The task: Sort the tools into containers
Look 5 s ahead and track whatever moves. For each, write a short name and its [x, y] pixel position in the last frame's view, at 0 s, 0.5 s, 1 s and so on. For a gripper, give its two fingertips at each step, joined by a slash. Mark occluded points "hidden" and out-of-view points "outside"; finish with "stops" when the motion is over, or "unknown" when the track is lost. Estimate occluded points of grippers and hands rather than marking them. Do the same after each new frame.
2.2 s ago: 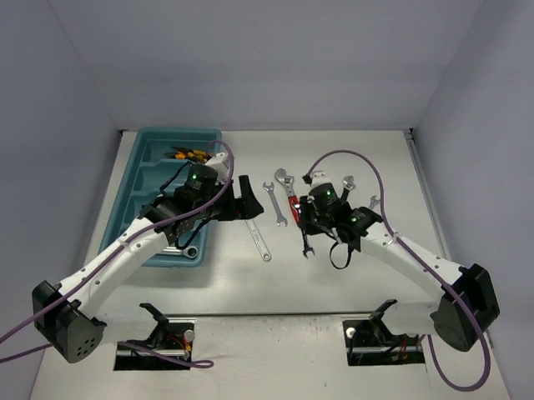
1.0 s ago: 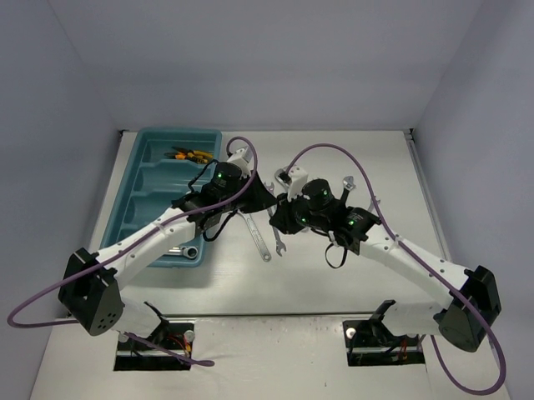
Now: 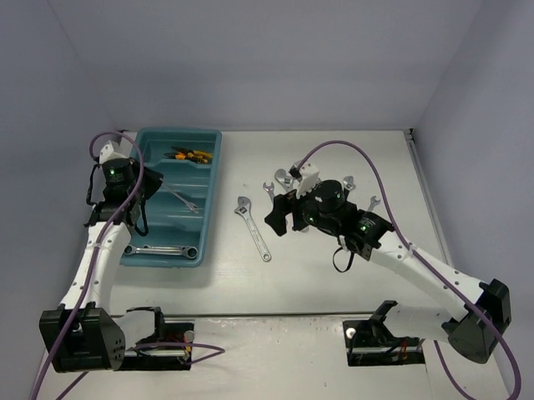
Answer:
large silver open-end wrench: [174, 193] [172, 207] [173, 213] [174, 217] [174, 217] [174, 217] hidden hidden [174, 217] hidden [174, 217]
slim silver open-end wrench: [367, 214] [367, 214] [367, 214] [367, 214] [367, 214] [367, 214] [358, 217] [342, 221] [316, 219] [285, 221] [275, 227]
black-handled adjustable wrench: [343, 198] [343, 198] [343, 198] [343, 198] [343, 198] [343, 198] [340, 199] [334, 199] stops
robot's left gripper: [158, 177]/[160, 175] [154, 200]/[157, 196] [147, 209]/[160, 195] [139, 208]/[158, 191] [158, 204]/[185, 196] [156, 218]/[185, 215] [157, 216]/[186, 214] [176, 212]/[203, 210] [212, 206]/[235, 203] [240, 202]/[261, 197] [253, 207]/[271, 203]
robot's right gripper: [265, 219]/[288, 206] [276, 221]/[299, 209] [320, 202]/[345, 205] [347, 205]/[369, 214] [363, 201]/[379, 210] [363, 209]/[374, 215] [367, 212]/[371, 213] [347, 215]/[351, 215] [305, 213]/[308, 212] [278, 221]/[281, 219] [271, 222]/[273, 219]

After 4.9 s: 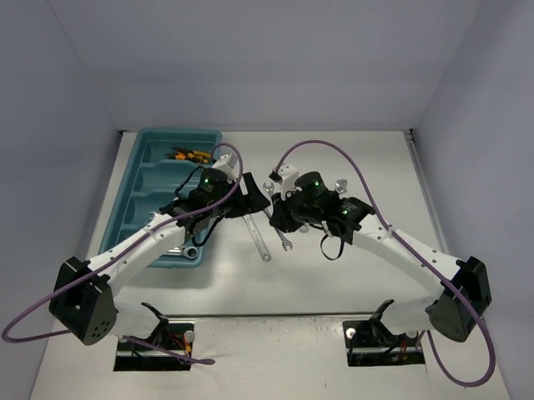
slim silver open-end wrench: [275, 227] [272, 226] [249, 215] [175, 199] [169, 213] [163, 220] [163, 220] [163, 220] hidden [163, 220] hidden
small silver open-end wrench: hidden hidden hidden hidden hidden [313, 194] [313, 194] [313, 193] [319, 200] [292, 201] [269, 210]
robot's left gripper: [249, 206]/[269, 202] [270, 201]/[272, 200] [242, 190]/[244, 188] [158, 181]/[160, 179] [148, 207]/[159, 193] [127, 196]/[147, 180] [153, 209]/[179, 202] [154, 218]/[181, 212] [168, 215]/[194, 210] [202, 201]/[223, 195] [234, 191]/[253, 185]
robot's right gripper: [271, 222]/[274, 220] [269, 221]/[272, 219] [262, 221]/[280, 208] [272, 218]/[291, 206] [277, 219]/[296, 209] [300, 198]/[314, 197] [306, 192]/[316, 194] [312, 192]/[315, 193] [317, 197]/[320, 197] [292, 194]/[295, 192] [264, 209]/[266, 207]

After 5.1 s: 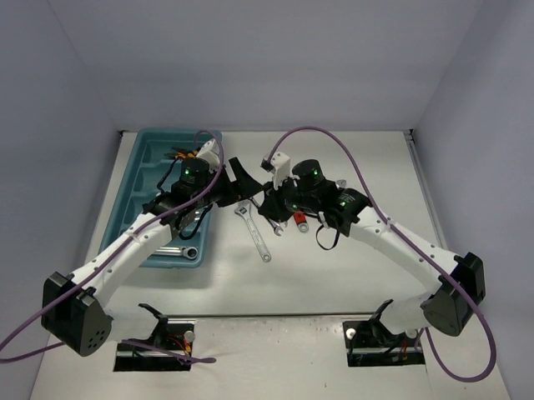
small silver open-end wrench: [264, 213] [258, 208] [237, 198] [174, 196] [173, 212] [175, 212] hidden [175, 212] stops
medium silver open-end wrench: [275, 204] [275, 204] [275, 204] [275, 204] [275, 204] [275, 204] [275, 204] [275, 204] [272, 211] [271, 238] [271, 245]
robot's left gripper: [243, 192]/[261, 185] [259, 188]/[262, 187] [234, 178]/[236, 176] [161, 182]/[162, 180] [149, 203]/[160, 190] [194, 180]/[213, 172] [253, 201]/[269, 198] [266, 207]/[278, 204] [270, 210]/[274, 209] [269, 242]/[274, 243] [268, 242]/[276, 243]
robot's right gripper: [260, 210]/[262, 207] [258, 208]/[260, 206] [251, 211]/[269, 195] [281, 207]/[302, 193] [287, 212]/[308, 200] [306, 203]/[330, 198] [319, 210]/[344, 207] [320, 215]/[345, 213] [320, 216]/[345, 214] stops

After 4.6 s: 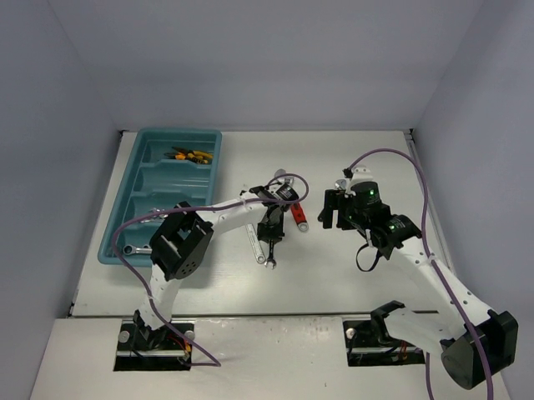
medium silver open-end wrench: [271, 245] [271, 245] [270, 243] [257, 222] [218, 194] [179, 205] [172, 218] stops
black-handled adjustable wrench: [332, 200] [332, 200] [332, 200] [332, 200] [332, 200] [332, 200] [332, 200] [332, 200] [330, 203] [328, 206] [321, 235]
robot's left gripper: [269, 243]/[275, 243] [268, 242]/[276, 243] [269, 242]/[273, 242] [263, 218]/[267, 217] [188, 192]/[192, 189] [166, 206]/[169, 202] [159, 217]/[168, 199] [179, 193]/[202, 184] [172, 210]/[199, 208] [171, 212]/[199, 210] [178, 208]/[205, 207]
robot's right gripper: [323, 215]/[348, 213] [324, 218]/[349, 216] [327, 216]/[353, 215] [331, 216]/[356, 215] [330, 215]/[356, 214] [330, 215]/[356, 215] [335, 213]/[361, 217] [332, 201]/[352, 209] [327, 197]/[339, 203] [329, 199]/[334, 201] [322, 236]/[327, 236]

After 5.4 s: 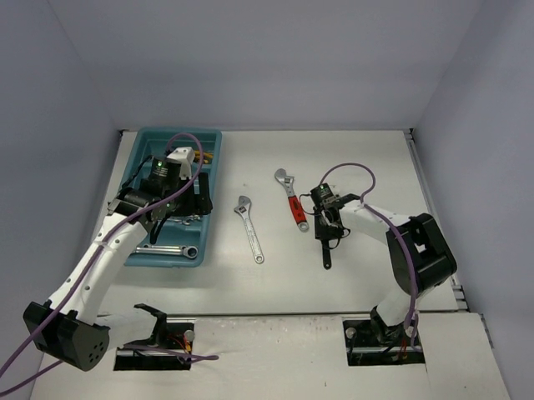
black-handled adjustable wrench: [325, 242] [325, 242] [323, 242] [319, 231] [298, 219] [291, 221] [270, 207] [247, 191] [181, 168] [179, 181] [179, 184]
robot's left gripper: [184, 206]/[210, 206] [184, 207]/[211, 206] [187, 208]/[213, 206] [211, 204]/[235, 202] [251, 197]/[271, 194] [269, 200]/[288, 196] [283, 196]/[286, 194] [249, 175]/[251, 173] [164, 155]/[166, 152] [159, 174]/[165, 163] [139, 170]/[154, 156]
robot's right gripper: [321, 239]/[328, 239] [320, 234]/[329, 235] [321, 232]/[327, 232] [315, 221]/[320, 221] [292, 208]/[297, 206] [282, 213]/[287, 210] [279, 211]/[283, 209] [274, 204]/[299, 193] [290, 200]/[317, 191] [296, 198]/[323, 191] [298, 199]/[325, 193]

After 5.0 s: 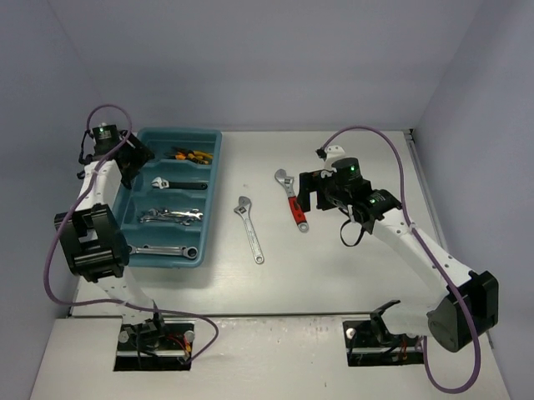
silver adjustable wrench: [249, 229] [249, 229] [249, 229] [249, 229] [249, 229] [249, 228] [248, 228] [255, 227] [262, 233] stops
robot's left gripper: [140, 171]/[154, 157] [214, 182]/[236, 178] [233, 225]/[252, 223] [239, 225]/[254, 222] [237, 217]/[248, 214] [238, 217]/[249, 214] [240, 218]/[247, 216] [257, 216]/[264, 216] [261, 221]/[269, 221] [258, 226]/[270, 226] [260, 227]/[267, 227]
robot's right gripper: [298, 199]/[325, 193] [307, 196]/[335, 193] [312, 207]/[340, 205] [315, 211]/[343, 209] [315, 211]/[343, 210] [314, 212]/[342, 210] [314, 213]/[342, 211] stops

